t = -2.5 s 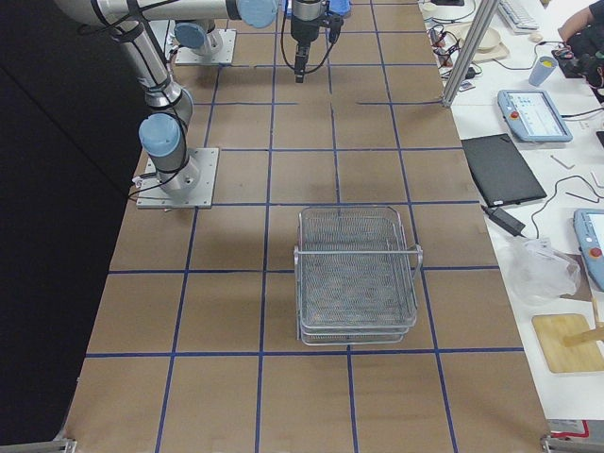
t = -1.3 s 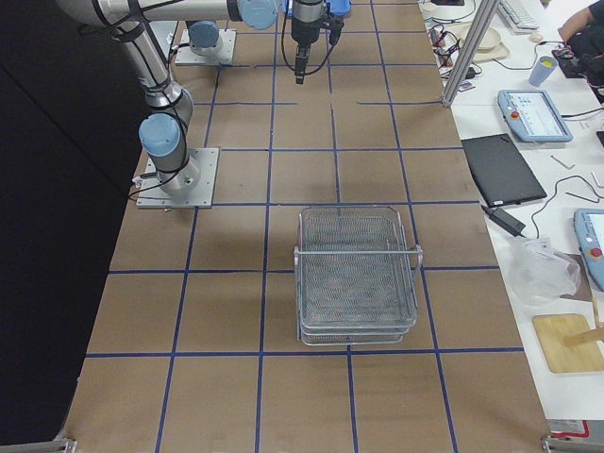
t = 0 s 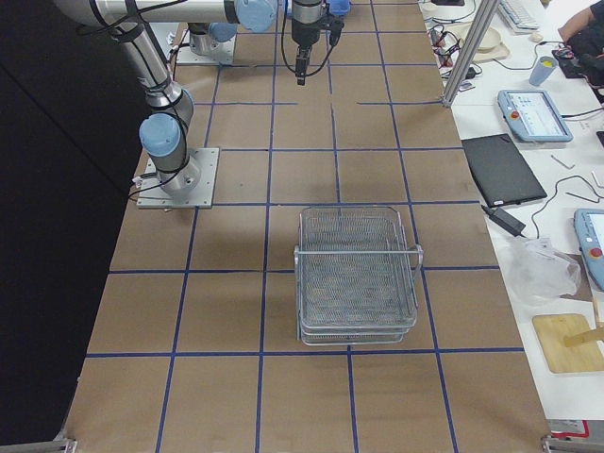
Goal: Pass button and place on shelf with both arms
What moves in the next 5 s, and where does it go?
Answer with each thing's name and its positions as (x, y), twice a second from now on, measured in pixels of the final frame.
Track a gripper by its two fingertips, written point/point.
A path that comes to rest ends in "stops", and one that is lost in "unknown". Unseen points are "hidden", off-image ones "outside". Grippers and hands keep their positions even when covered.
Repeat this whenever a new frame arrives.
robot's left gripper: outside outside outside/(325, 1) outside/(325, 1) outside/(324, 0) outside outside outside outside (318, 1)/outside (313, 9)/(314, 3)
robot's right gripper: (306, 66)/(301, 85) (300, 62)/(294, 81) (300, 58)/(287, 77) (305, 47)/(288, 65) (311, 39)/(292, 58) (314, 28)/(294, 48) (314, 16)/(293, 35) (313, 14)/(290, 31) (316, 17)/(290, 28) (325, 19)/(297, 26) (331, 22)/(304, 28)

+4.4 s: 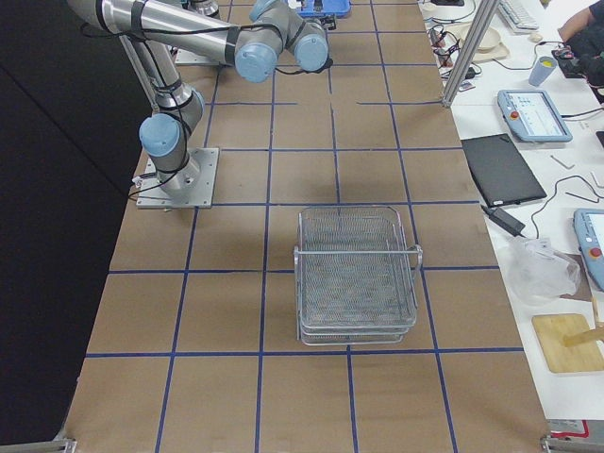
robot's left gripper: outside (313, 9)/(314, 3) stops
robot's right gripper: (324, 19)/(296, 27) (329, 21)/(302, 27) (334, 27)/(307, 31) (337, 31)/(309, 32) (335, 30)/(308, 27) (335, 22)/(308, 19) (332, 17)/(305, 14) (331, 15)/(305, 12) (327, 12)/(301, 9) stops

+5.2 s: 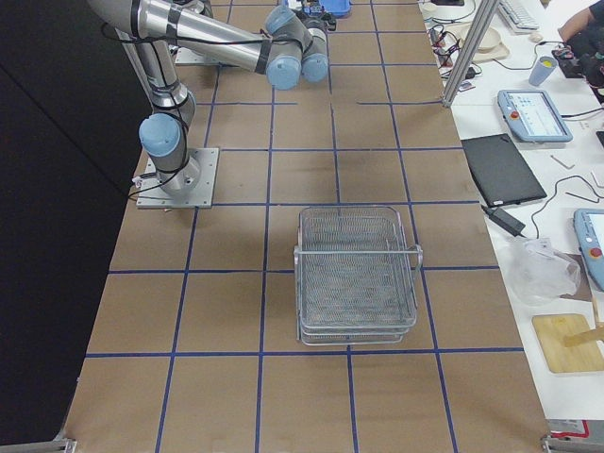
red-capped push button: hidden hidden hidden hidden hidden hidden hidden hidden (329, 193) (335, 205) (342, 219)
robot's left gripper: (315, 5)/outside (315, 6)/outside (315, 6)/outside (315, 9)/outside (316, 8)/outside (320, 12)/outside outside outside outside outside outside
robot's right gripper: (322, 9)/(305, 8) (320, 9)/(308, 8) (320, 9)/(308, 8) (323, 11)/(311, 10) (323, 30)/(311, 31) (326, 62)/(315, 65) (318, 103)/(309, 110) (317, 143)/(311, 152) (332, 178)/(328, 189) (338, 203)/(336, 214) (344, 211)/(342, 223)

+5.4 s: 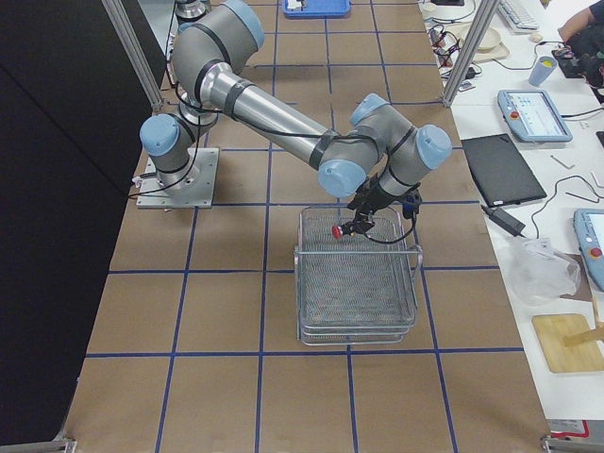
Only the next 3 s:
robot's right gripper: (348, 211)/(345, 231) (353, 186)/(350, 212) (349, 104)/(347, 125) (325, 66)/(322, 83) (307, 64)/(304, 81) stops

